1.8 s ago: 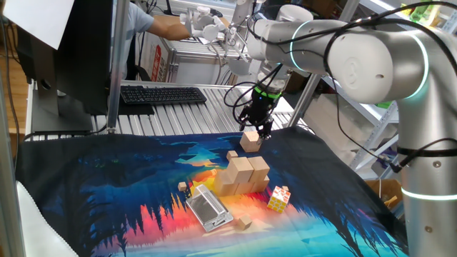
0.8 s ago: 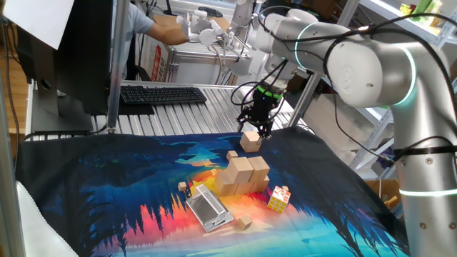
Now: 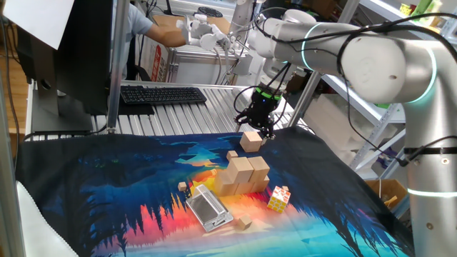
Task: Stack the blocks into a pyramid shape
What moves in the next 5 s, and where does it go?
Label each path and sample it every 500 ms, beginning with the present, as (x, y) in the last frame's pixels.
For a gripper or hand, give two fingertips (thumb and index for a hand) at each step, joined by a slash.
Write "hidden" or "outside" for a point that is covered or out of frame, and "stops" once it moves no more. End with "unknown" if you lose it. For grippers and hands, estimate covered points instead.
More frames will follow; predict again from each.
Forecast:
gripper: (237, 133)/(260, 144) (236, 133)/(261, 143) (236, 134)/(261, 141) (235, 129)/(261, 135) stops

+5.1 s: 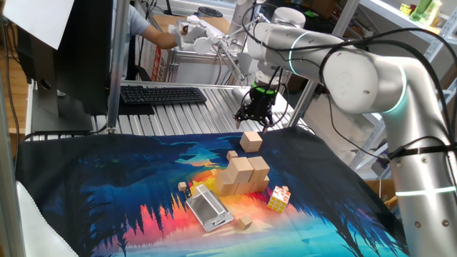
gripper: (237, 128)/(261, 133) (238, 130)/(262, 134) (237, 130)/(261, 134) (239, 133)/(263, 136) (239, 133)/(263, 136) (241, 135)/(265, 137) stops

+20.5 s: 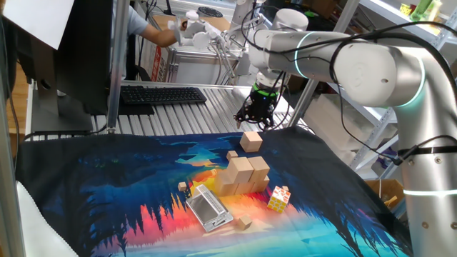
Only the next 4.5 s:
operator's hand: (186, 24)/(193, 25) (186, 24)/(193, 25) (186, 23)/(194, 24) (189, 19)/(196, 20) (191, 16)/(199, 18) (191, 17)/(198, 18) (190, 18)/(197, 20) (189, 19)/(196, 21) (187, 23)/(194, 24) (186, 24)/(193, 26)
gripper: (237, 129)/(262, 133) (238, 130)/(262, 133) (241, 128)/(265, 132) (248, 126)/(272, 130) (248, 128)/(272, 131) (249, 128)/(273, 132) (247, 128)/(271, 132) (242, 126)/(266, 131) (239, 126)/(264, 130) (239, 125)/(263, 128)

